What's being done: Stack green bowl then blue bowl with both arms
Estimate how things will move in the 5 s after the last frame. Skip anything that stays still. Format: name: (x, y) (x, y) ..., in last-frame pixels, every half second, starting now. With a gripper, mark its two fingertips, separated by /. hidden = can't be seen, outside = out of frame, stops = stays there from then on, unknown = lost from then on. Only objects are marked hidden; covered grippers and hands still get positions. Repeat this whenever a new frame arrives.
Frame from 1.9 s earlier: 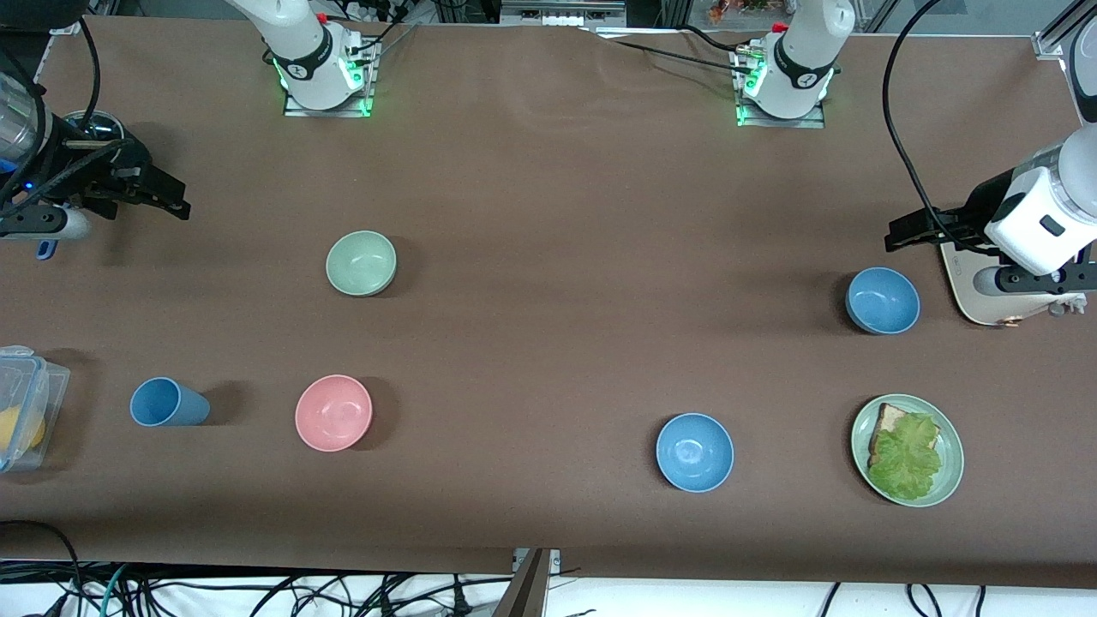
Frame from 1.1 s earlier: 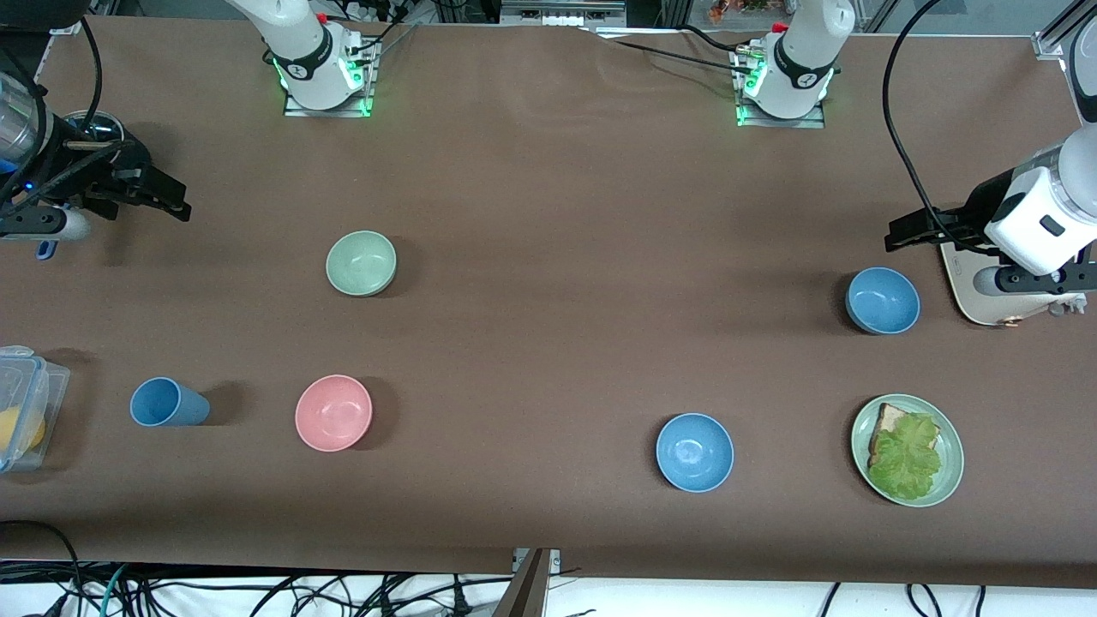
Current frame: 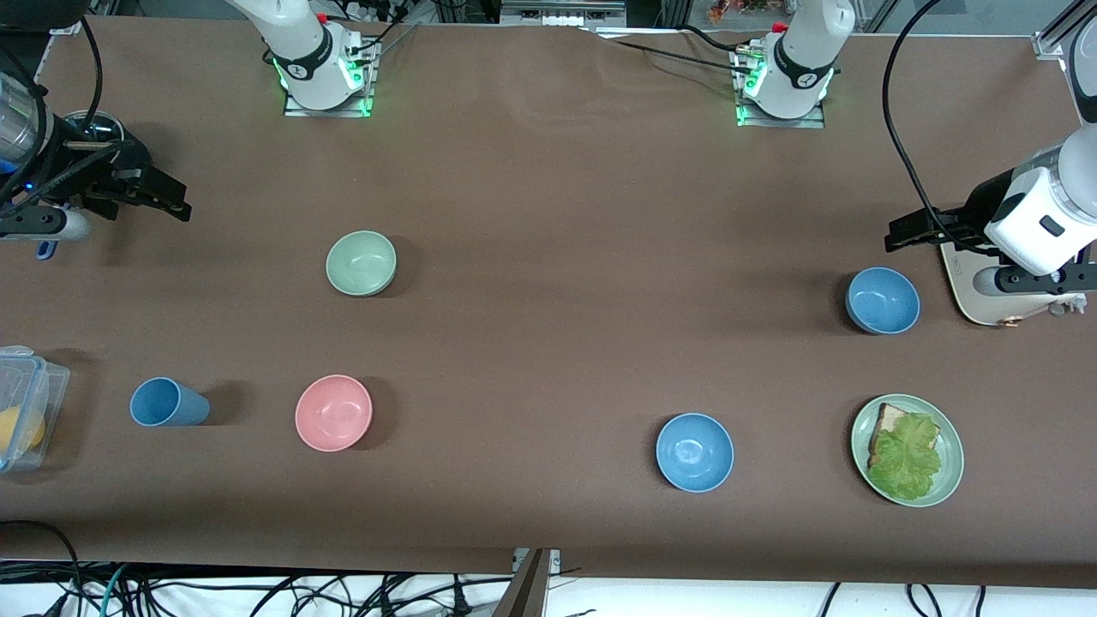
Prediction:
green bowl: (362, 264) (362, 264) (362, 264) (362, 264) (362, 264) (362, 264) (362, 264) (365, 265) (371, 267) (451, 282) (550, 284)
robot's right gripper: (120, 214)/(186, 215) (120, 214)/(186, 215) (120, 214)/(186, 215) (120, 215)/(185, 216) (118, 217)/(183, 218) (166, 245)/(226, 242) (265, 269)/(313, 263) (301, 270)/(337, 267) (338, 270)/(340, 270) (412, 282)/(414, 282) (522, 279)/(524, 279)

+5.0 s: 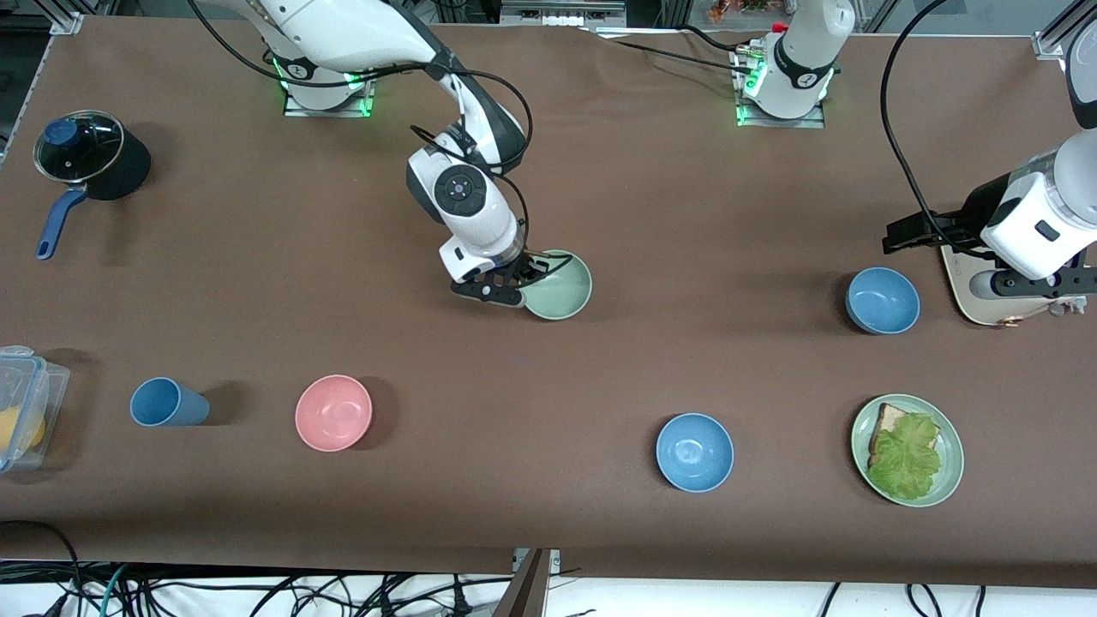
blue bowl: (883, 302) (883, 302) (883, 302) (883, 302) (883, 302) (883, 302) (882, 294) (874, 290) (812, 314) (665, 318) (597, 306)
robot's left gripper: (887, 244)/(950, 242) (886, 244)/(949, 242) (872, 270)/(929, 265) (904, 289)/(953, 296) (894, 283)/(936, 294) (888, 274)/(925, 285) (894, 284)/(902, 286) (903, 288)/(906, 289) (835, 315)/(837, 315) (688, 311)/(691, 311) (618, 296)/(621, 295)
robot's right gripper: (523, 279)/(525, 280) (487, 295)/(513, 302) (317, 304)/(372, 314) (196, 248)/(254, 255) (162, 218)/(220, 223) (154, 217)/(213, 223) (152, 221)/(212, 226) (164, 239)/(226, 242) (162, 248)/(223, 252) stops

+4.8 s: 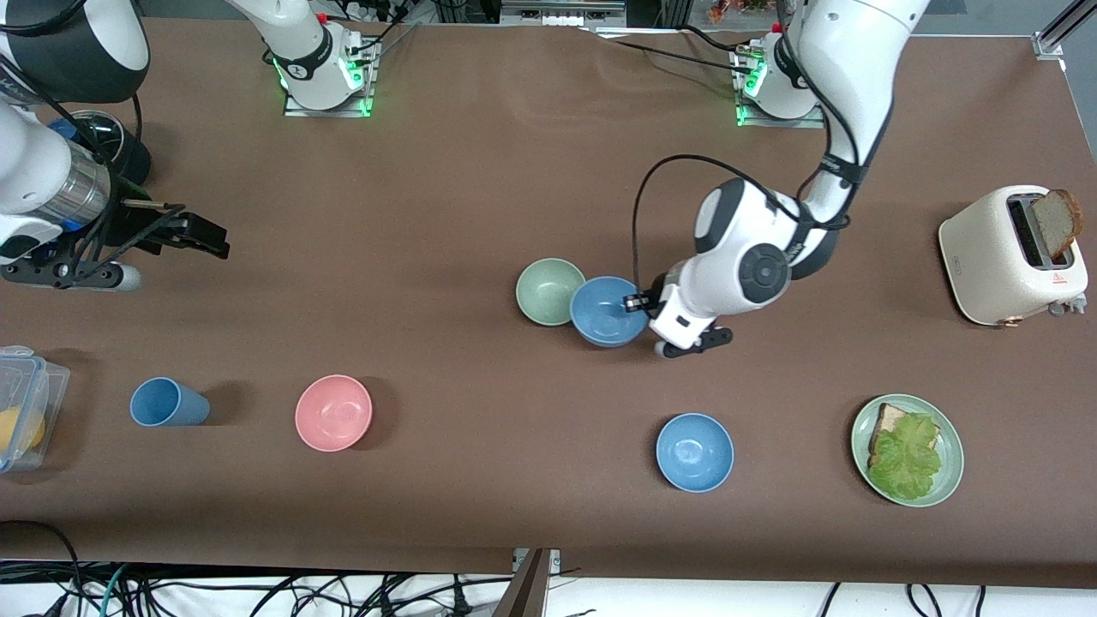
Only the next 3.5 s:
blue bowl: (609, 312) (581, 298) (555, 285) stops
robot's left gripper: (636, 301)/(639, 300) (605, 290)/(608, 289) (584, 272)/(586, 271) (578, 274)/(589, 271) (570, 289)/(611, 276) (710, 309)/(765, 300) (888, 298)/(947, 294) (907, 272)/(970, 270)

